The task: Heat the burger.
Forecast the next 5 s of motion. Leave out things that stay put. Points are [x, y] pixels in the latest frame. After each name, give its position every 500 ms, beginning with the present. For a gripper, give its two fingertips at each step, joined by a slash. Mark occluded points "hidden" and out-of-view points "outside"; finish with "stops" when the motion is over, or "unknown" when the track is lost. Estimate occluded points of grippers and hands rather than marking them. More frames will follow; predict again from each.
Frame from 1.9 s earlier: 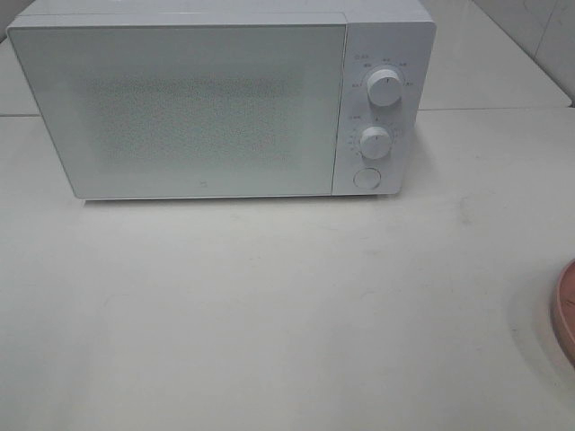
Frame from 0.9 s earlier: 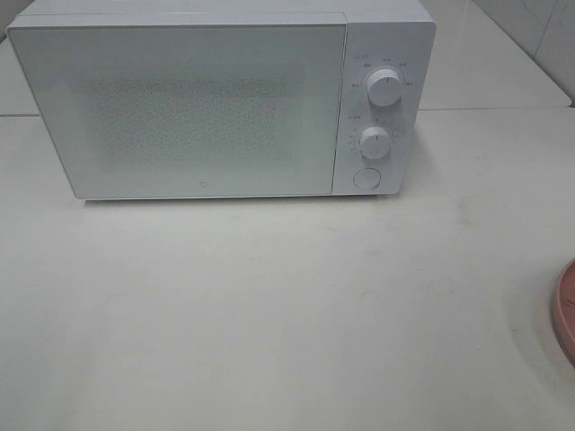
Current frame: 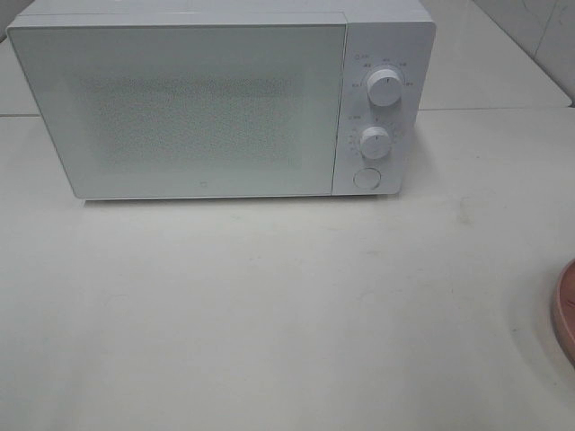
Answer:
black robot gripper: outside [571, 113]/[573, 110] [536, 114]/[544, 107] [496, 132]/[506, 126] [456, 155]/[466, 151] [421, 177]/[431, 174] [411, 187]/[420, 184] [422, 184]/[428, 179] [431, 196]/[434, 190] [434, 204]/[435, 196] [397, 200]/[398, 192]

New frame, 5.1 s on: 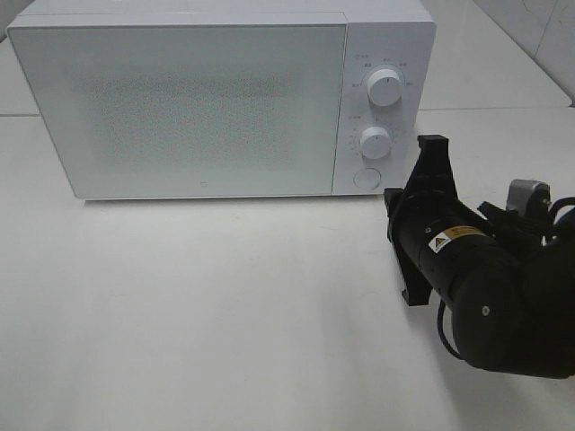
white microwave door: [190, 111] [190, 111] [190, 111] [190, 111] [190, 111] [185, 118] [155, 154] [126, 189] [120, 196] stops
black robot gripper: [388, 198]/[389, 191] [378, 193]/[379, 186] [373, 187]/[374, 180] [367, 184]/[368, 177] [363, 182]/[364, 175] [360, 180]/[361, 173] [359, 180]/[360, 173] [358, 180]/[359, 172] [361, 180]/[362, 173] [362, 189]/[363, 182] [358, 204]/[362, 198]

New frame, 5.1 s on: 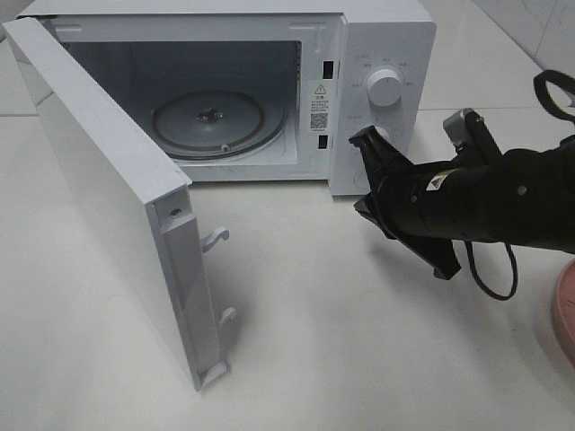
black robot gripper: [357, 207]/[361, 202] [383, 252]/[390, 248] [450, 290]/[463, 286] [512, 308]/[535, 303] [536, 312]/[568, 305] [535, 322]/[573, 312] [528, 335]/[573, 321] [521, 348]/[573, 330] [553, 341]/[567, 332] [567, 331]/[572, 322] [573, 319]/[573, 310]

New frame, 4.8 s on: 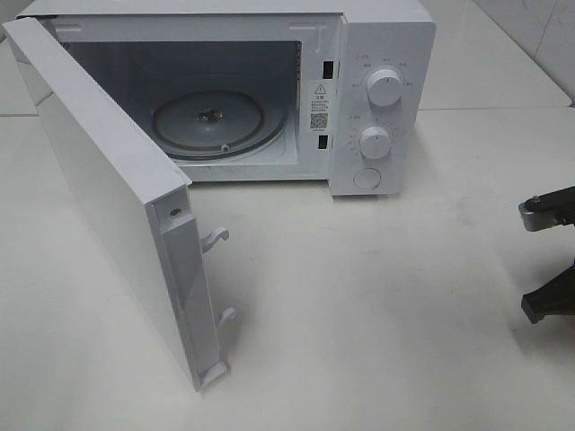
pink plate: hidden hidden hidden hidden [570, 255] [540, 252] [487, 250] [433, 247] [414, 237] [393, 222] [384, 238]
burger: hidden hidden hidden hidden hidden [540, 209] [468, 209] [395, 210] [374, 201] [351, 187] [341, 206]
black robot gripper: [573, 324]/[573, 315] [573, 312]/[573, 304] [573, 295]/[573, 286] [573, 290]/[573, 280] [564, 284]/[566, 274] [535, 273]/[539, 261] [502, 261]/[504, 246] [469, 248]/[469, 230] [453, 234]/[453, 216] [433, 216]/[434, 199] [433, 224]/[435, 206]

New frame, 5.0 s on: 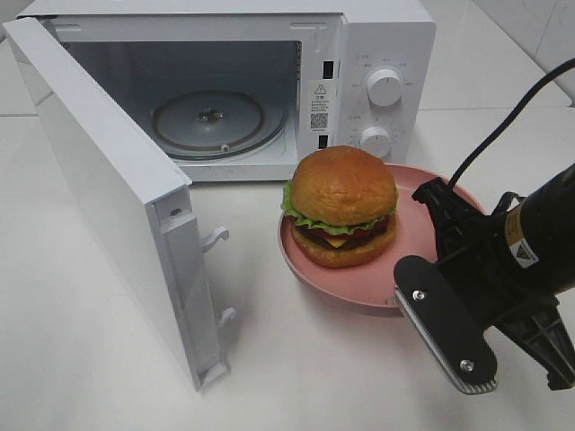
pink plate: [384, 238] [381, 222] [372, 219] [348, 200] [317, 183] [286, 174] [256, 165] [233, 157] [217, 143] [212, 138] [208, 126]
burger: [341, 206] [343, 190] [335, 188] [315, 170] [286, 153] [258, 145] [231, 137] [208, 130] [192, 118] [185, 111] [186, 97]
black robot gripper: [433, 224]/[435, 206] [438, 200]/[440, 181] [432, 196]/[434, 177] [408, 175]/[410, 157] [375, 156]/[376, 138] [342, 144]/[344, 127] [311, 133]/[312, 117] [285, 124]/[286, 108] [265, 112]/[266, 98] [254, 108]/[255, 94] [245, 99]/[246, 85]

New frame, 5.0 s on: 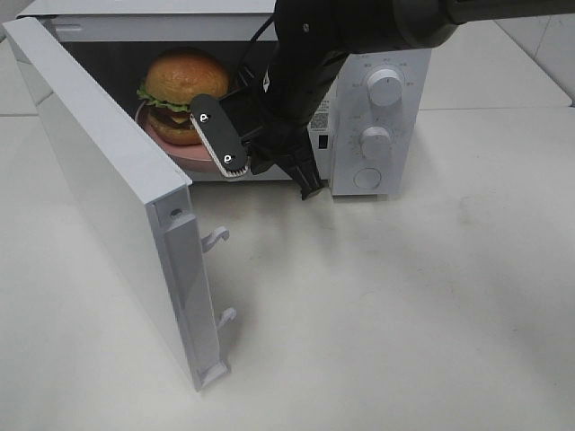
pink plate: [208, 126] [201, 119] [198, 119] [220, 115] stops
burger: [186, 97] [178, 90] [176, 88] [197, 88] stops
black robot gripper: [245, 99]/[246, 85] [234, 95]/[234, 83] [227, 97]/[228, 84] [236, 100]/[237, 87] [233, 107]/[234, 89] [239, 157]/[241, 93] [254, 172]/[257, 96] [289, 166]/[292, 95] [326, 176]/[330, 107] [394, 216]/[405, 158] [481, 256]/[501, 216]

